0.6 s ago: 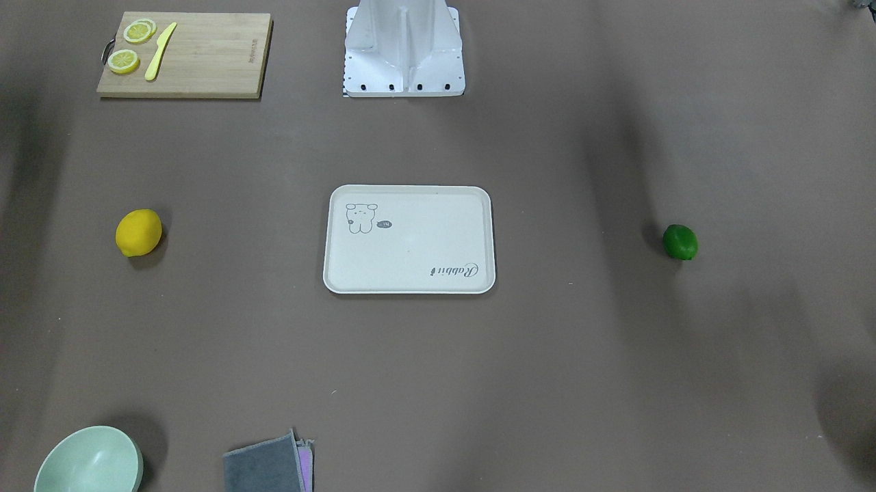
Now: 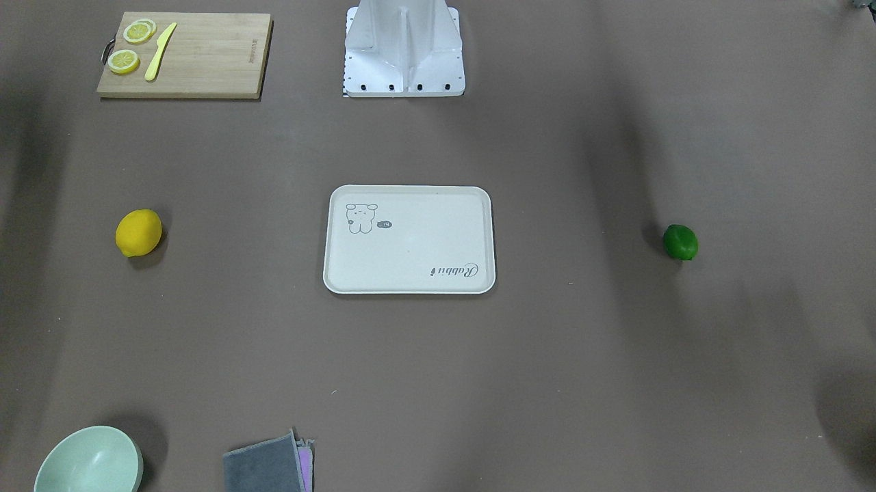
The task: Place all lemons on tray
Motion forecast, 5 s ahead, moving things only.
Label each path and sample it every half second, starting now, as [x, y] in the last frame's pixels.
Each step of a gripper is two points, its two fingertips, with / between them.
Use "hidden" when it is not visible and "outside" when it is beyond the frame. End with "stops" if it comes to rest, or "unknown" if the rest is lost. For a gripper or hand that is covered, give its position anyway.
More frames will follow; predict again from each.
green lime: [680, 242] [680, 242] [680, 242] [680, 242] [680, 242] [680, 242] [681, 242] [682, 241] [684, 240] [669, 236] [611, 230]
robot's left gripper: outside outside/[866, 192] [841, 226]/[791, 226] [766, 246]/[721, 250] [702, 238]/[659, 240] [698, 237]/[655, 237] [704, 238]/[660, 238] [705, 241]/[663, 242] [692, 240]/[670, 241] [701, 233]/[680, 234] [617, 231]/[595, 229]
robot's right gripper: outside outside [2, 191]/outside [110, 194]/[57, 190] [143, 201]/[89, 200] [145, 221]/[94, 224] [143, 231]/[93, 235] [150, 231]/[101, 235] [159, 235]/[111, 239] [166, 239]/[121, 244] [163, 240]/[131, 244]

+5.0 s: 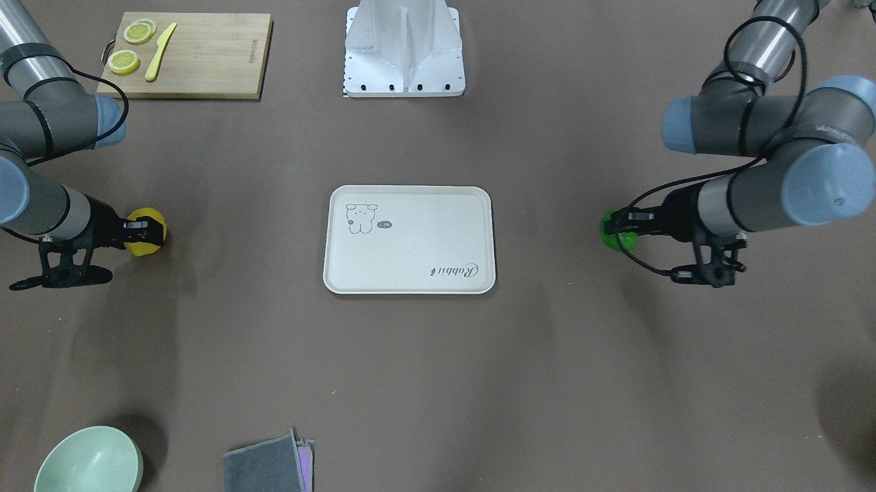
yellow lemon: [145, 231] [184, 248] [222, 264] [273, 275] [303, 270] [324, 260] [345, 249] [352, 246] stops
green lime: [619, 230] [545, 230] [472, 230] [451, 233] stops
robot's left gripper: [630, 231]/[607, 229] [516, 233]/[492, 232] [472, 231]/[448, 230] [480, 231]/[438, 229] [596, 229]/[548, 234] [768, 218]/[711, 226] outside/[852, 189] outside outside outside outside
robot's right gripper: [163, 240]/[131, 244] [181, 242]/[149, 249] [236, 262]/[204, 273] [297, 282]/[265, 296] [337, 260]/[308, 276] [361, 239]/[334, 256] [368, 237]/[328, 261] [338, 255]/[295, 277] [258, 236]/[219, 259] [165, 212]/[126, 237] [54, 238]/[4, 250]

